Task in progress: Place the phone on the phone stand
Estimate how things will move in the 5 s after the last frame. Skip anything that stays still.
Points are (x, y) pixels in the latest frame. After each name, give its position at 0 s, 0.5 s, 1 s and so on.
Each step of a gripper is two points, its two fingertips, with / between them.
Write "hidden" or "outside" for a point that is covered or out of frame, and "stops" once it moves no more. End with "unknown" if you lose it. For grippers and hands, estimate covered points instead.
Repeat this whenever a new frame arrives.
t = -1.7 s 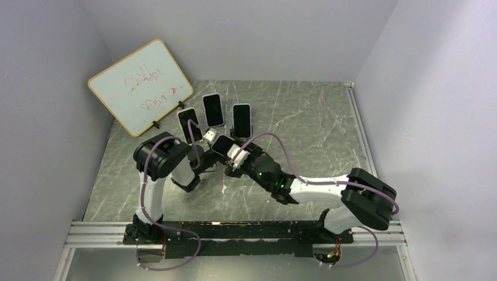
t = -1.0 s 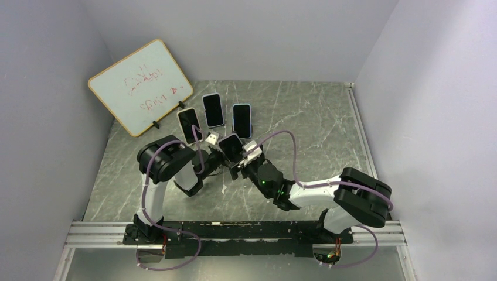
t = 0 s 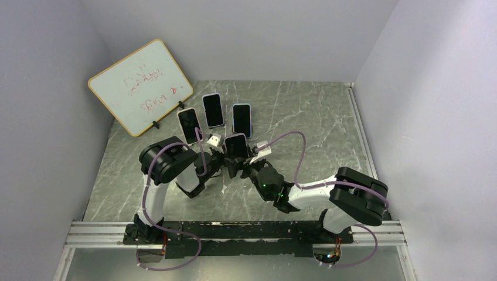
black phone with lilac edge: (237, 149) (241, 153) (248, 157) (260, 161) (272, 158) (279, 153) (273, 152) (269, 151) stops
black phone stand: hidden (243, 151) (250, 154) (262, 157) (274, 154) (280, 151) (275, 150) (271, 149) stops
robot's left gripper: (238, 151)/(241, 152) (239, 151)/(242, 153) (241, 151)/(244, 153) (264, 156)/(266, 159) (276, 152)/(277, 156) (279, 150)/(281, 153) (277, 149)/(278, 153) (272, 149)/(273, 152) stops
robot's right gripper: (227, 157)/(246, 151) (234, 160)/(254, 150) (252, 160)/(272, 150) (268, 150)/(291, 147) (272, 149)/(295, 148) (269, 155)/(292, 150) (264, 162)/(286, 154) (262, 162)/(285, 155) (261, 163)/(283, 156) (257, 165)/(279, 158) (261, 166)/(283, 160)

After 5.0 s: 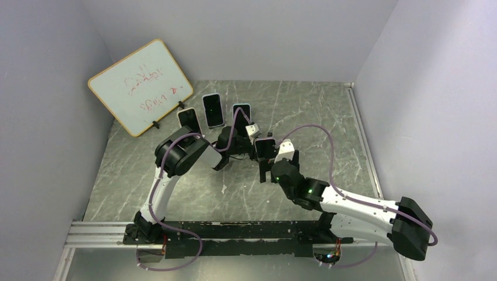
robot's left gripper: (270, 149)/(272, 152) (270, 149)/(272, 152) (270, 149)/(271, 152) (270, 149)/(271, 152) (268, 149)/(270, 152) (269, 149)/(271, 152) (270, 150)/(272, 153) (272, 150)/(273, 153) (269, 149)/(271, 153) (264, 150)/(267, 154) (256, 143)/(266, 156)
robot's right gripper: (261, 166)/(283, 161) (255, 165)/(277, 159) (256, 166)/(278, 161) (257, 164)/(275, 162) (253, 162)/(270, 163) (255, 163)/(273, 163) (256, 164)/(275, 164) (261, 159)/(284, 159) (259, 161)/(281, 161) (256, 162)/(276, 160) (255, 161)/(277, 159)

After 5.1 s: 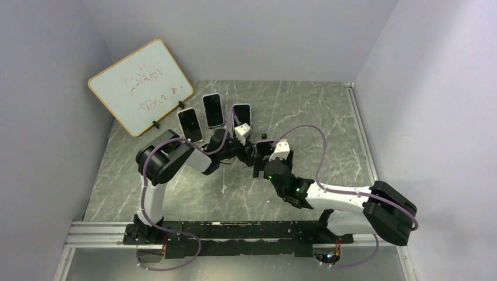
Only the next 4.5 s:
black phone with lilac edge: (265, 150) (265, 148) (267, 144) (271, 132) (269, 122) (266, 124) (266, 126) (269, 123) (275, 119) (276, 119)
black phone stand: (264, 149) (263, 148) (265, 144) (270, 134) (272, 125) (270, 127) (271, 126) (274, 125) (280, 120) (280, 120)
robot's left gripper: (253, 145)/(264, 157) (247, 148)/(259, 160) (240, 146)/(253, 158) (228, 151)/(243, 161) (221, 152)/(237, 162) (207, 141)/(225, 148) (207, 142)/(225, 149) (208, 144)/(225, 150) (208, 142)/(225, 149) (208, 134)/(226, 140)
robot's right gripper: (255, 161)/(277, 158) (254, 159)/(276, 156) (257, 156)/(275, 154) (262, 145)/(281, 145) (258, 128)/(280, 128) (258, 135)/(279, 133) (265, 138)/(281, 138) (270, 135)/(283, 136) (278, 126)/(294, 128) (283, 129)/(302, 133)

